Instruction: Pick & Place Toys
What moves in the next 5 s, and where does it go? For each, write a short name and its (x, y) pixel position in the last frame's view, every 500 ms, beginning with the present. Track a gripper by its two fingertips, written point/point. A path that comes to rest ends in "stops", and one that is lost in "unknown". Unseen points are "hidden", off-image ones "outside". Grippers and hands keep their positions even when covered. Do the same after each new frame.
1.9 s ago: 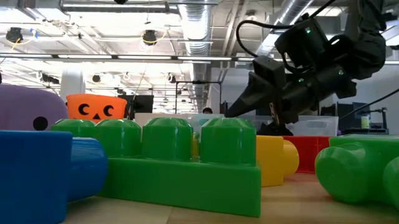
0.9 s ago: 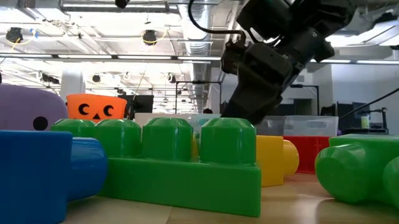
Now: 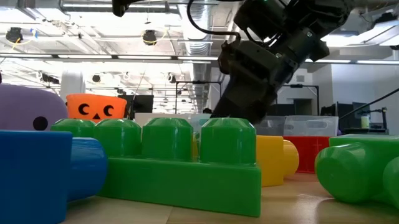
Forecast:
robot's right gripper: (209, 119)/(219, 135) (207, 111)/(212, 128) (221, 130)/(224, 136) (223, 117)/(244, 136) (239, 116)/(271, 141) (245, 109)/(285, 138) (235, 99)/(280, 124) (232, 128)/(280, 143) (231, 169)/(278, 165) (244, 153)/(257, 152) (245, 50)/(255, 52)

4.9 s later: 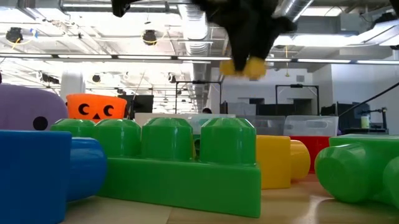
small yellow block: (244, 68) (267, 29) (264, 61) (250, 105) hidden hidden hidden hidden hidden hidden hidden
robot's right gripper: (240, 69)/(251, 71) (262, 21)/(270, 22) (265, 69)/(271, 69) (246, 101)/(253, 101) (242, 98)/(253, 100) (236, 33)/(250, 47) (236, 17)/(259, 40) outside outside outside outside/(335, 38)

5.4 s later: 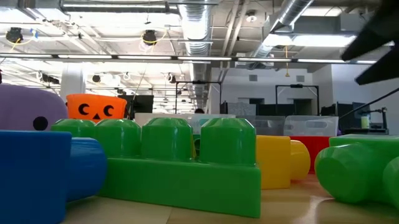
long red block: (308, 154) (308, 154) (308, 154) (308, 154) (308, 154) (308, 154) (308, 154) (308, 154) (308, 138) (300, 113) (261, 65)
robot's right gripper: (339, 62)/(353, 83) outside outside/(381, 99) outside/(369, 126) outside/(363, 150) (393, 149)/(353, 154) (366, 161)/(340, 155) (366, 162)/(329, 154) (343, 157)/(327, 155) (312, 97)/(308, 103) (244, 33)/(258, 49)

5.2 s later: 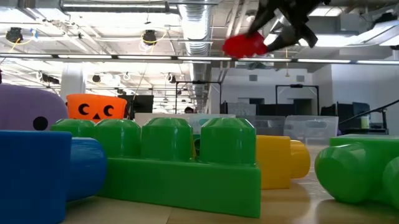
long red block: (245, 45) (273, 72) (293, 107) (306, 135) (316, 140) stops
robot's left gripper: outside outside outside outside outside outside (168, 63)/(185, 37) (135, 128)/(177, 97) (125, 128)/(167, 104) (128, 131)/(166, 113) (126, 133)/(164, 117)
robot's right gripper: (247, 41)/(262, 54) (286, 81)/(303, 81) (287, 89)/(304, 87) (287, 92)/(309, 90) (249, 62)/(268, 71) (247, 43)/(263, 59) (263, 50)/(275, 64) (286, 62)/(283, 68) (286, 63)/(282, 69) (282, 64)/(282, 71) (277, 66)/(279, 72)

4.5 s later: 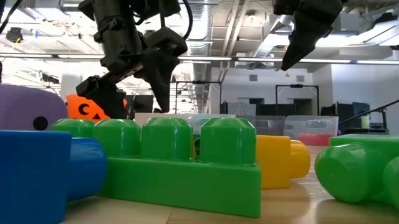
robot's left gripper: (128, 131)/(166, 113) (126, 133)/(164, 117) (132, 138)/(170, 122) (126, 156)/(165, 144) (133, 148)/(170, 134) (144, 132)/(179, 114) (190, 72)/(218, 48) (183, 87)/(208, 74) (162, 97)/(190, 92) (140, 131)/(174, 130) (131, 142)/(163, 144)

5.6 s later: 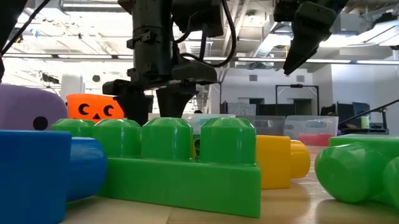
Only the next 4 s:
small blue block: hidden hidden (178, 86) hidden hidden (250, 70) (259, 68) hidden hidden
robot's left gripper: (146, 142)/(171, 142) (145, 158)/(169, 158) (171, 114)/(186, 108) (188, 13)/(195, 2) outside (246, 72)/(249, 63) (256, 75)/(264, 48) (272, 18)/outside (288, 24)/outside
robot's right gripper: (283, 70)/(285, 75) (283, 70)/(285, 75) (283, 71)/(285, 75) (285, 11)/(287, 26) outside outside/(307, 5) outside/(308, 6) outside/(314, 15) (319, 6)/(316, 28)

